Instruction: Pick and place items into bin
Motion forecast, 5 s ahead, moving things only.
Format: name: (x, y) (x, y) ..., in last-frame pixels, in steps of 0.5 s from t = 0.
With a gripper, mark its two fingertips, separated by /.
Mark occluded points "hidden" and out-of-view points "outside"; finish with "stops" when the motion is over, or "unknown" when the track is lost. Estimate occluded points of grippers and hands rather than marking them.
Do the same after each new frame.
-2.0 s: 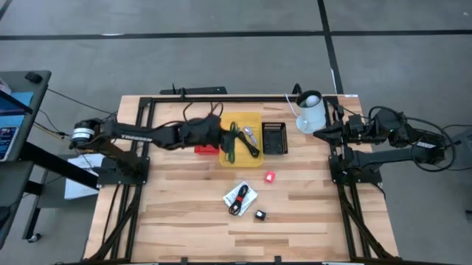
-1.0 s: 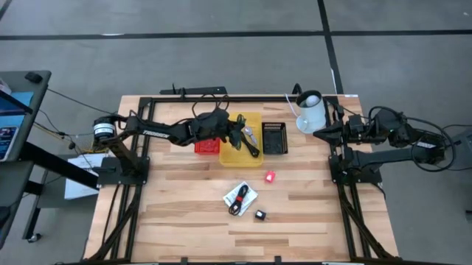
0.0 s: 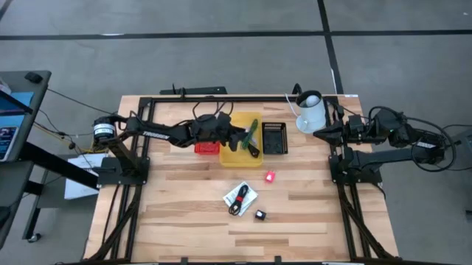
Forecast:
robot's left gripper: (246, 130)/(249, 134) (249, 164)/(249, 168) (242, 185)/(240, 194) (209, 167)/(213, 175) (186, 144)/(190, 151) (185, 143)/(188, 150) (185, 143)/(188, 151) stops
robot's right gripper: (313, 135)/(313, 134) (313, 135)/(313, 134) (313, 135)/(313, 134) (313, 134)/(313, 133) (320, 121)/(320, 120) (271, 135)/(271, 131) (258, 157)/(256, 148) (254, 179)/(250, 173) (251, 192)/(247, 187) (247, 196)/(242, 191) (245, 193)/(240, 189)

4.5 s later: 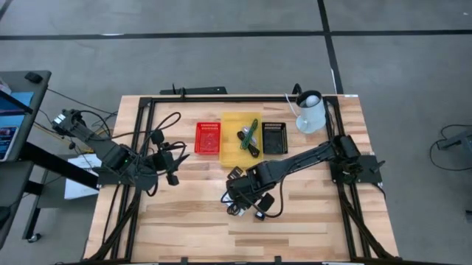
black cable with red strap: (238, 200) (238, 200) (238, 200) (238, 200) (237, 201) (236, 201) (237, 200) (235, 198) (232, 156) (240, 127) (243, 121)
robot's right gripper: (247, 196)/(242, 191) (245, 193)/(240, 189) (242, 192)/(237, 187) (244, 195)/(240, 191) (244, 194)/(240, 191) (242, 192)/(242, 192) (243, 191)/(243, 191) (242, 190)/(242, 190) (242, 151)/(242, 151) (250, 117)/(250, 116) (254, 118)/(254, 114)

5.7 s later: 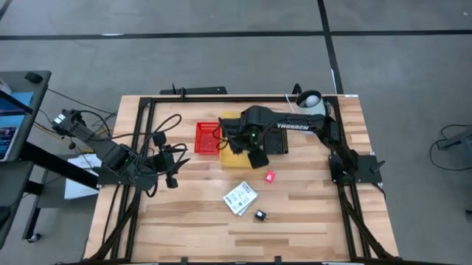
robot's right gripper: (253, 158)/(250, 149) (254, 176)/(252, 166) (267, 174)/(262, 163) (274, 176)/(270, 169) (274, 184)/(267, 177) (273, 182)/(265, 175) (277, 181)/(269, 173) (275, 179)/(266, 171) (275, 178)/(266, 171) (274, 183)/(265, 175) (273, 183)/(265, 175)

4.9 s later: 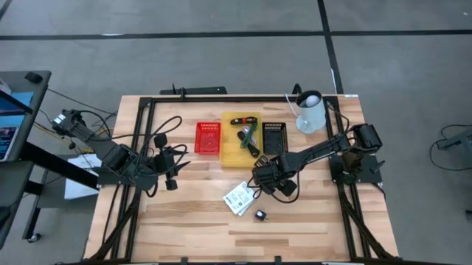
robot's right gripper: (273, 183)/(265, 175) (273, 183)/(265, 175) (273, 183)/(265, 175) (275, 182)/(268, 176) (273, 182)/(268, 176) (275, 181)/(270, 175) (275, 178)/(271, 172) (279, 155)/(276, 150) (279, 162)/(277, 159) (275, 166)/(273, 163) (277, 170)/(271, 162)

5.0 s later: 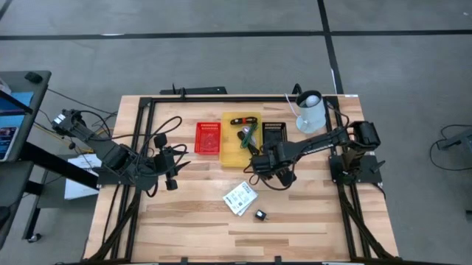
robot's right gripper: (276, 169)/(271, 161) (278, 170)/(272, 162) (278, 167)/(272, 159) (277, 167)/(271, 159) (279, 169)/(272, 161) (282, 170)/(277, 163) (282, 172)/(276, 165) (283, 177)/(276, 167) (284, 172)/(276, 164) (286, 169)/(277, 162) (287, 165)/(278, 158)

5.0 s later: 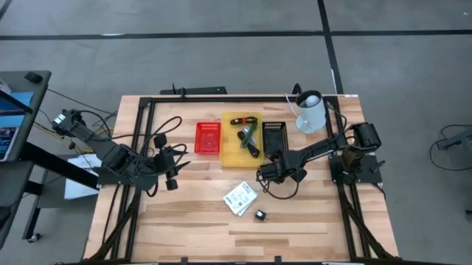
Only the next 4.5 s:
robot's right gripper: (287, 165)/(278, 158) (290, 166)/(281, 159) (285, 165)/(280, 160) (284, 168)/(280, 163) (278, 175)/(274, 169) (277, 156)/(274, 150) (278, 138)/(275, 132) (274, 134)/(271, 127) (272, 138)/(270, 128) (274, 153)/(274, 143)

